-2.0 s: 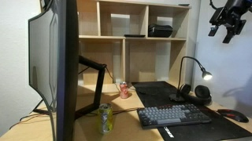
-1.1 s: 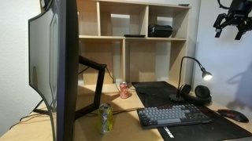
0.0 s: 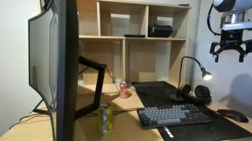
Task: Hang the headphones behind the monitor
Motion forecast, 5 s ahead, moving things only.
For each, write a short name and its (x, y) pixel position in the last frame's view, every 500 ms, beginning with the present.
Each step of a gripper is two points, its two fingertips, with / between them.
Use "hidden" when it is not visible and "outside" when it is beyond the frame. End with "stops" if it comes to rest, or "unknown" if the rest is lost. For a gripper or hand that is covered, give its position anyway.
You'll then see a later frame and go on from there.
black and silver headphones: (196, 95) (196, 95) (196, 95) (196, 95) (196, 95) (196, 95) (196, 95) (193, 93) (196, 89) (202, 73) (196, 47)
gripper: (239, 62)/(217, 62) (233, 80)/(212, 79) (232, 83)/(211, 81) (215, 92)/(202, 88) (213, 93)/(200, 88) (210, 101)/(198, 95) (208, 107)/(198, 102) (205, 105)/(201, 103) (207, 100)/(205, 98) (217, 81)/(214, 80) (210, 53)/(207, 51)

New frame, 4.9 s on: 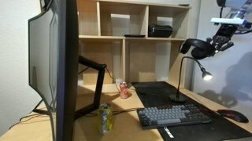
black and silver headphones: (197, 49) (187, 40) (174, 29) (162, 21) (142, 15) (122, 24) (115, 31) (106, 38) (96, 45) (95, 51) (91, 60)
gripper: (211, 56)/(208, 55) (206, 49)/(203, 48) (188, 32)/(184, 31) (183, 24)/(178, 23) (166, 12)/(161, 11) (144, 16)/(139, 16) (134, 20)/(129, 22) (104, 23)/(101, 25) (100, 30)/(98, 32) (100, 36)/(98, 38) (92, 46)/(91, 48)

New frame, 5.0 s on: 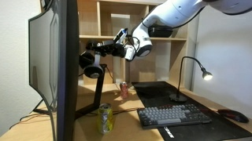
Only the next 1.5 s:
black and silver headphones: (91, 60) (92, 66) (92, 72) (93, 76)
gripper: (92, 46)/(91, 48) (88, 59)/(87, 61) (92, 61)/(92, 68) (100, 59)/(99, 67)

